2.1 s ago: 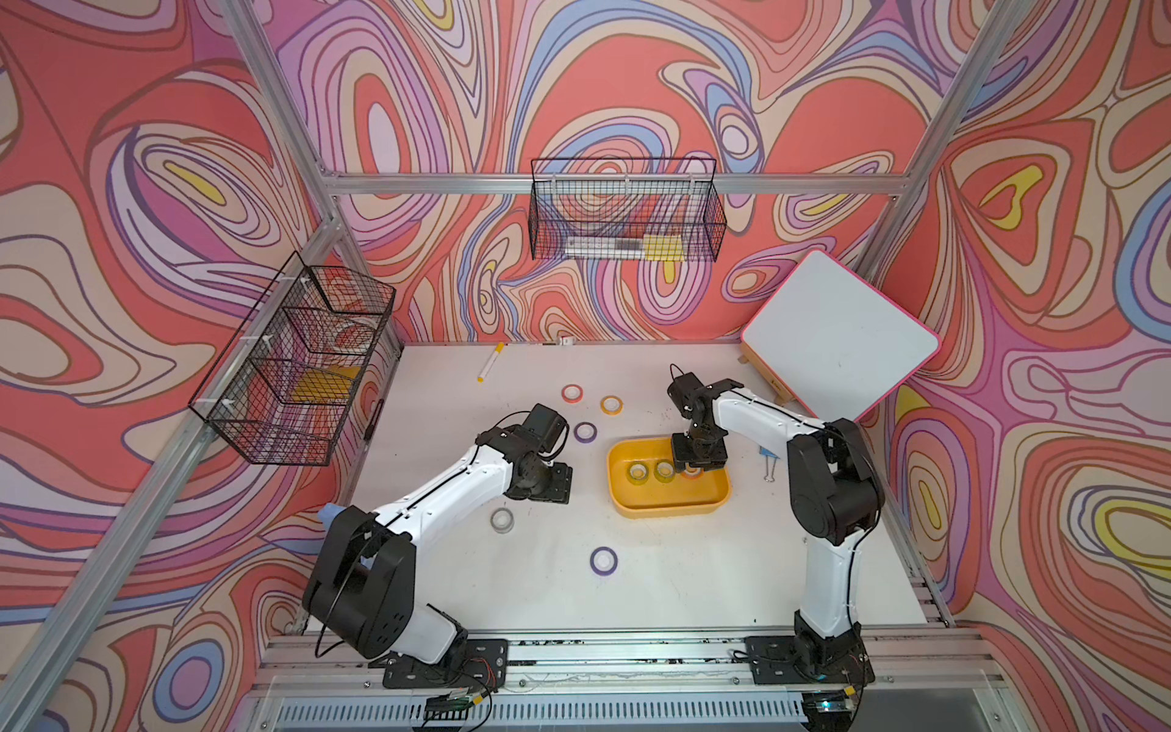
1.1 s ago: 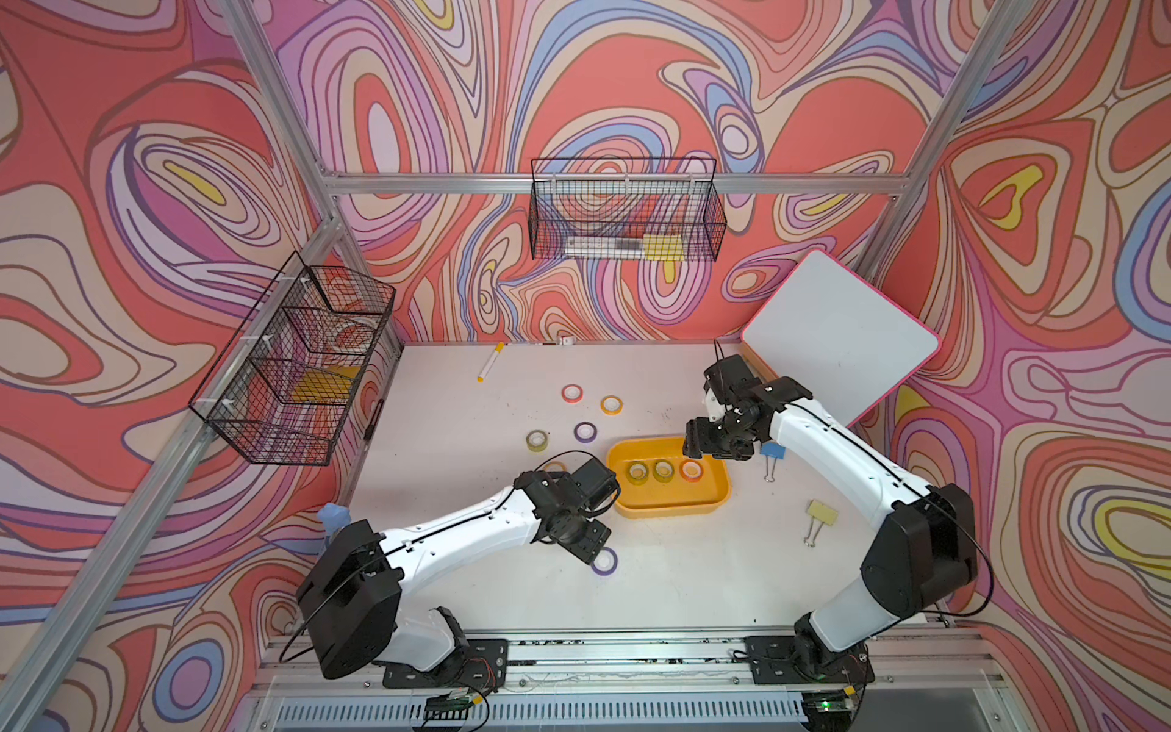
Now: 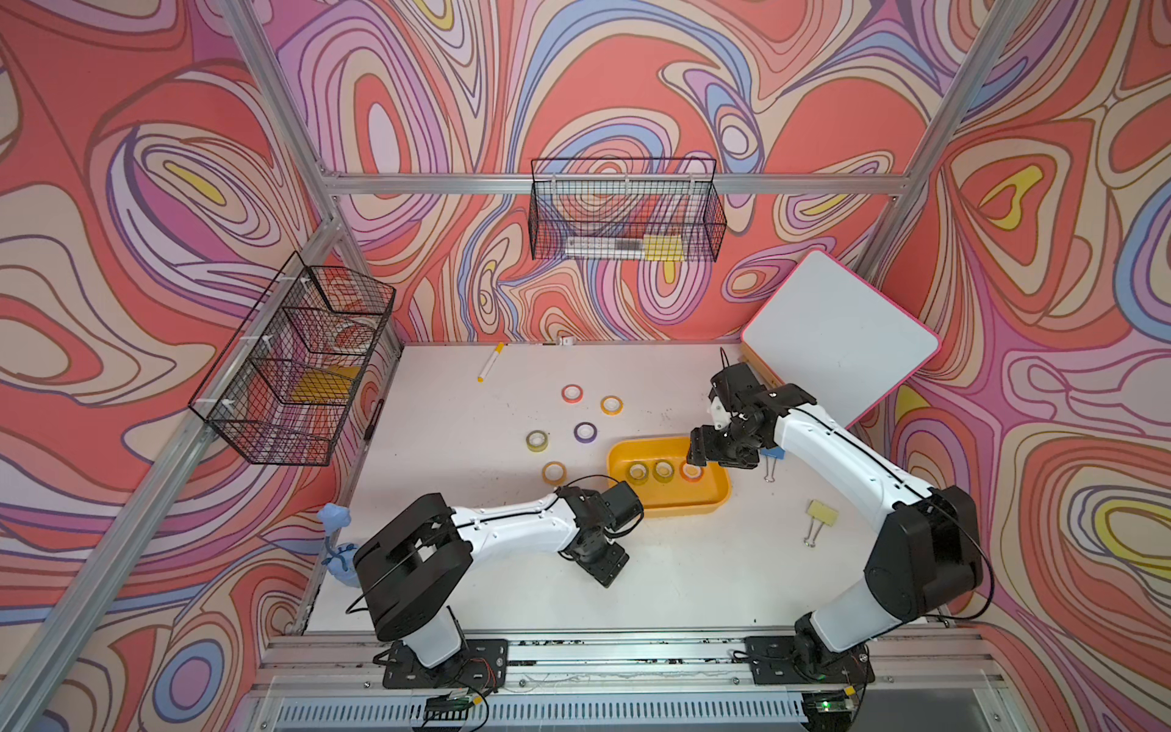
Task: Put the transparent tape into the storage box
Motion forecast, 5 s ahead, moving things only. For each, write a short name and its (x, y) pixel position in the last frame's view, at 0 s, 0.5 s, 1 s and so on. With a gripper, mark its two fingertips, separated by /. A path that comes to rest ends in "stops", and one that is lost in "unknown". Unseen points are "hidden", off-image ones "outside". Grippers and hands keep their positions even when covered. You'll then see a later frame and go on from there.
robot's left gripper: (587, 553)/(613, 574) (593, 552)/(619, 574) (596, 552)/(618, 571) (597, 551)/(618, 570) (594, 551)/(616, 570) (599, 542)/(620, 560) (621, 472)/(644, 489) (594, 521)/(620, 543) (590, 538)/(617, 560) (603, 536)/(628, 561) (612, 533)/(636, 557)

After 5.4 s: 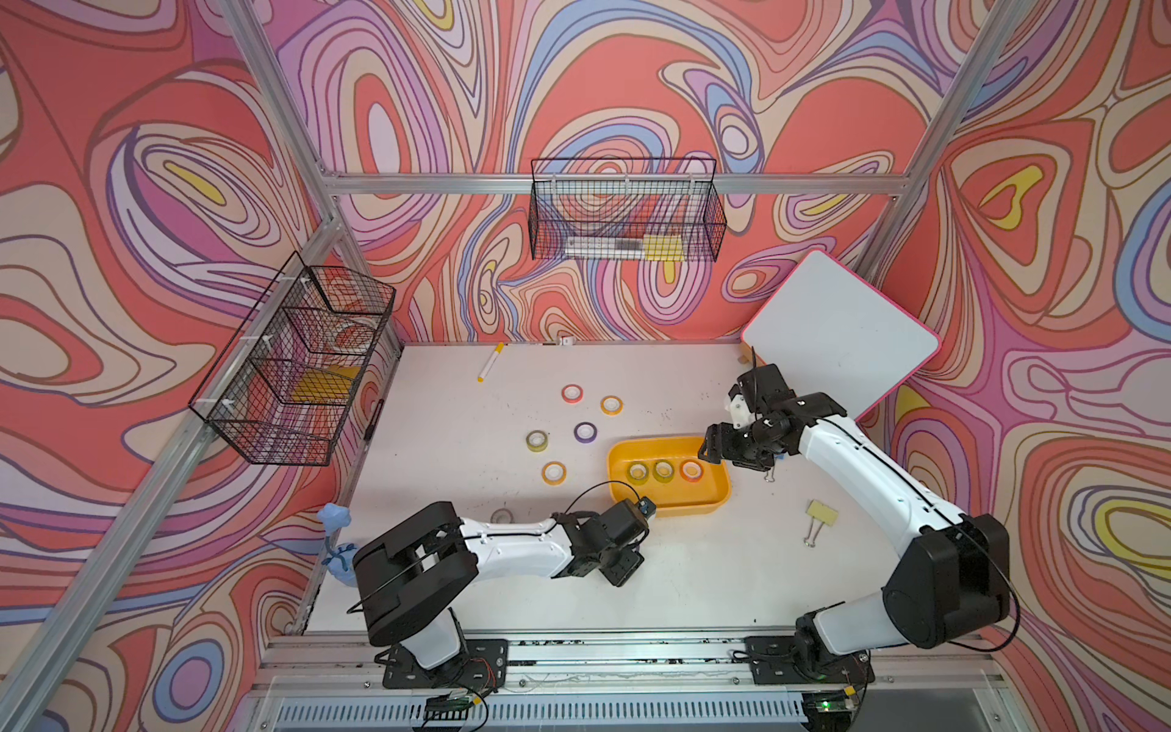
robot's left gripper: (614, 542)/(634, 565) (620, 542)/(638, 561) (612, 545)/(630, 564) (611, 529)/(631, 550) (628, 473)/(648, 490) (632, 485)/(650, 502) (633, 485)/(653, 504) (624, 475)/(649, 496) (572, 463)/(604, 473) (532, 475)/(566, 477) (528, 467)/(560, 468)
robot's right gripper: (702, 455)/(733, 461) (703, 456)/(733, 461) (704, 457)/(734, 462) (703, 455)/(733, 460) (702, 457)/(731, 463) (701, 457)/(730, 463) (703, 456)/(732, 463) (703, 456)/(732, 462) (684, 445)/(711, 445) (656, 433)/(683, 432) (653, 431)/(681, 427)

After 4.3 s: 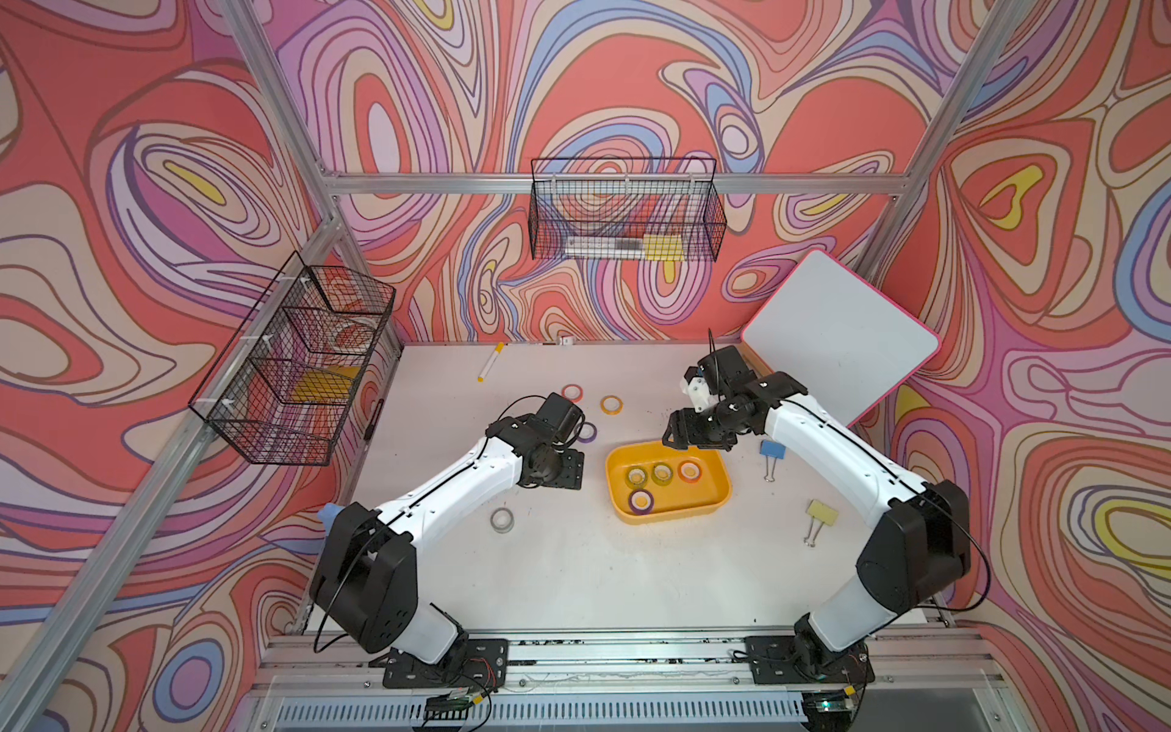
orange tape roll: hidden hidden hidden (553, 472) (553, 472) (553, 472) (553, 472) (553, 472) (551, 468) (550, 451) (551, 432)
robot's left gripper: (542, 473)/(576, 476) (528, 474)/(561, 475) (529, 466)/(561, 468) (535, 469)/(565, 471) (542, 473)/(571, 475) (541, 471)/(570, 472) (544, 474)/(570, 475) (545, 474)/(569, 475) (544, 471)/(567, 472) (538, 449)/(563, 450) (550, 429)/(576, 431)

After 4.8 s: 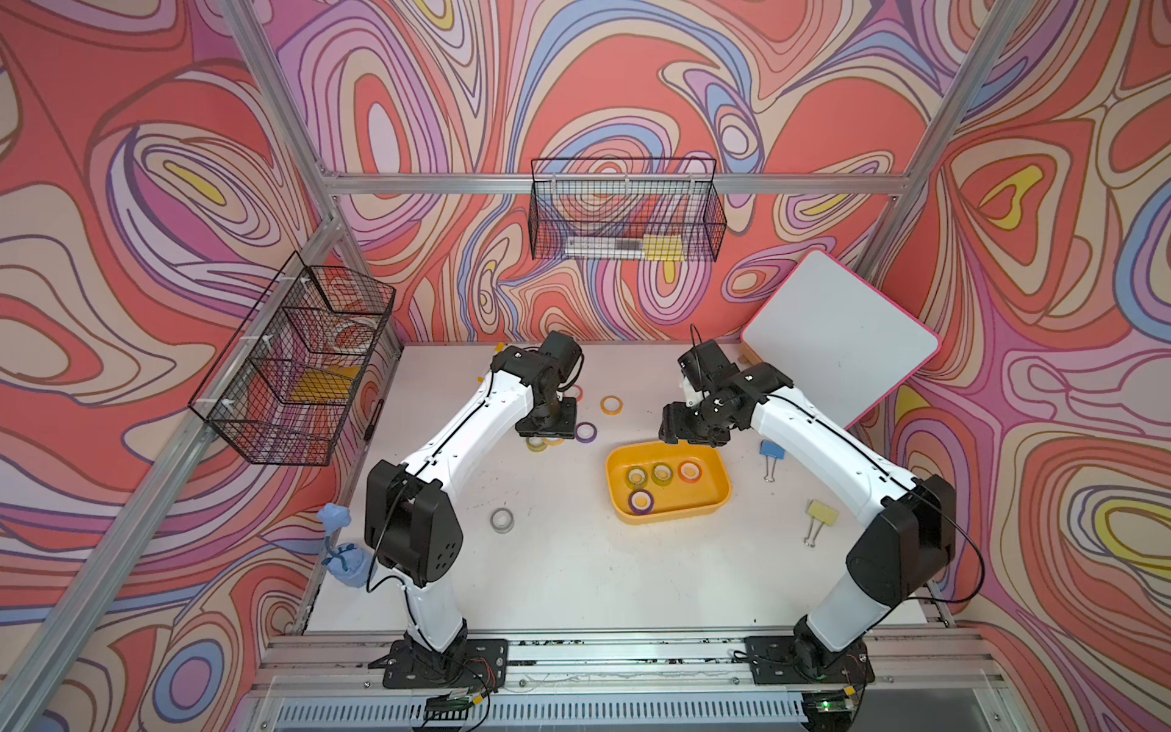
orange tape roll: (551, 432) hidden hidden hidden hidden hidden hidden hidden (673, 496) stops
robot's left gripper: (542, 433)/(568, 434) (574, 426)/(601, 430) (614, 448)/(639, 456) (637, 463)/(661, 474) (654, 482)/(677, 495) (658, 492)/(680, 504) (663, 492)/(685, 504) (664, 492)/(687, 506) (663, 484)/(690, 501) (619, 453)/(650, 465) (540, 460)/(570, 462)
robot's right gripper: (663, 435)/(692, 437) (680, 442)/(709, 446) (713, 456)/(735, 461) (714, 466)/(731, 468) stops

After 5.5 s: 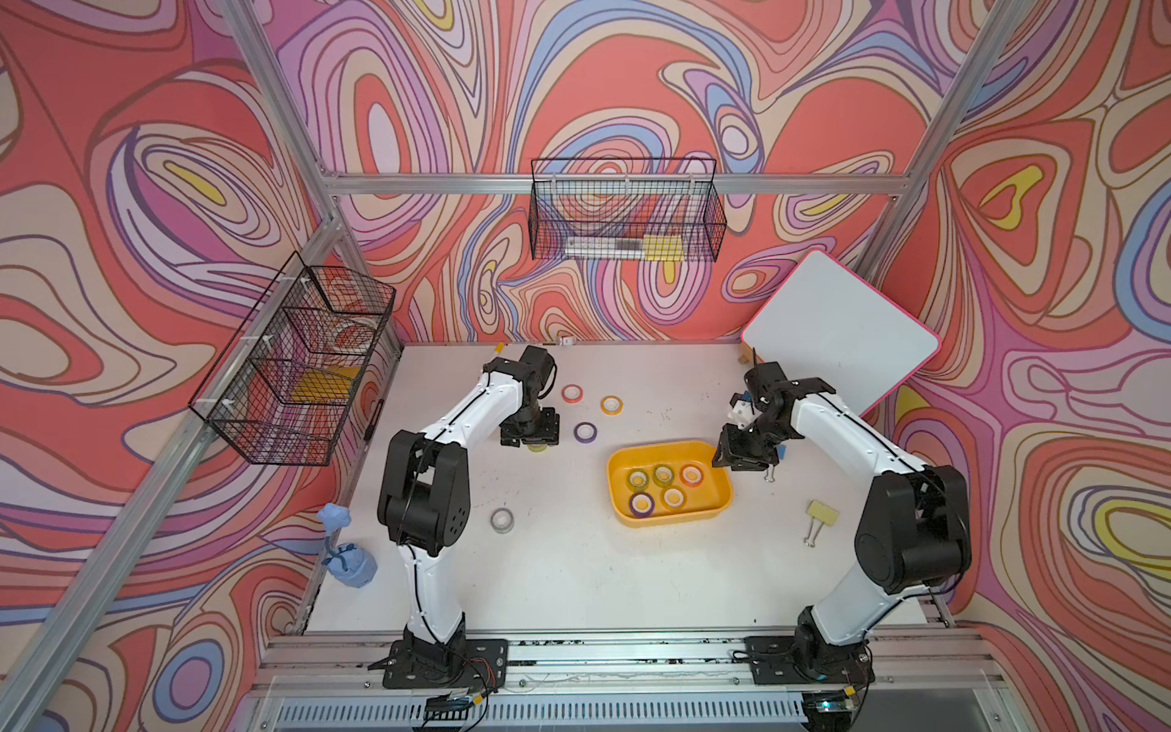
yellow storage box: (670, 481) (670, 481) (670, 481) (668, 481) (665, 472) (660, 472) (648, 477) (636, 481) stops
purple tape roll: (642, 503) (642, 503) (642, 503) (640, 501) (635, 488) (630, 486) (619, 492) (609, 497) stops
orange tape roll: (673, 496) (673, 496) (673, 496) (671, 496) (668, 488) (663, 488) (653, 492) (642, 495) stops
olive tape roll: (637, 479) (637, 479) (637, 479) (635, 478) (636, 463) (632, 461) (620, 466) (609, 471) stops
olive tape roll: (662, 474) (662, 474) (662, 474) (662, 474) (662, 465) (658, 463) (647, 468) (635, 472) stops
red tape roll: (692, 474) (692, 474) (692, 474) (690, 472) (691, 468) (687, 470) (675, 473) (664, 475) stops
robot's left gripper: (521, 444)/(552, 444) (523, 442)/(551, 443) (524, 442)/(552, 443) (526, 441)/(552, 442) (527, 442)/(553, 443) (527, 445)/(553, 446) (527, 445)/(553, 445) (526, 442)/(551, 444) (528, 442)/(550, 443) (526, 434)/(548, 434) (546, 435)/(569, 437)
robot's right gripper: (716, 464)/(732, 468) (715, 467)/(732, 470) (720, 472)/(731, 474) (721, 478)/(728, 480) (722, 478)/(724, 479) (717, 480)/(719, 480) (704, 483)/(705, 483) (694, 483)/(695, 483) stops

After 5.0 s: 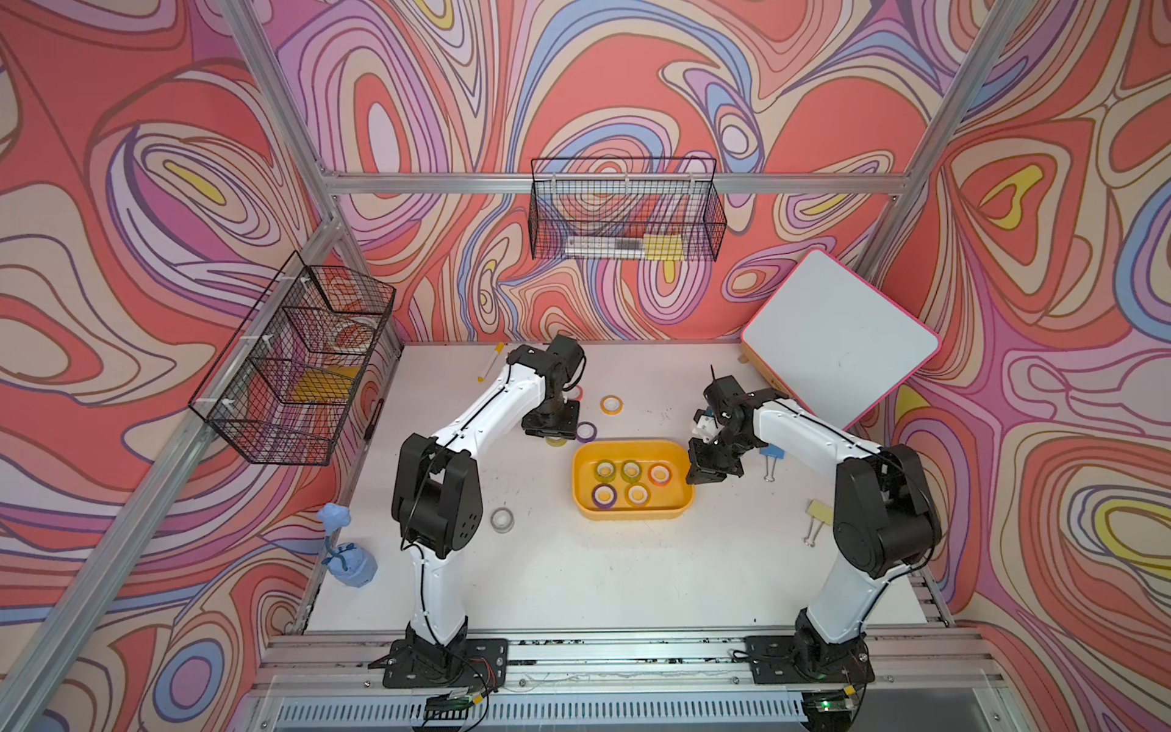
yellowish transparent tape roll: (554, 436) hidden hidden hidden hidden (629, 468) stops
robot's left gripper: (546, 435)/(569, 437) (591, 447)/(615, 454) (607, 457)/(631, 463) (618, 461)/(641, 469) (620, 464)/(643, 472) (621, 462)/(644, 470) (594, 446)/(622, 454) (524, 478)/(559, 478) (476, 529)/(521, 513) (486, 525)/(516, 515) (488, 524)/(516, 516)

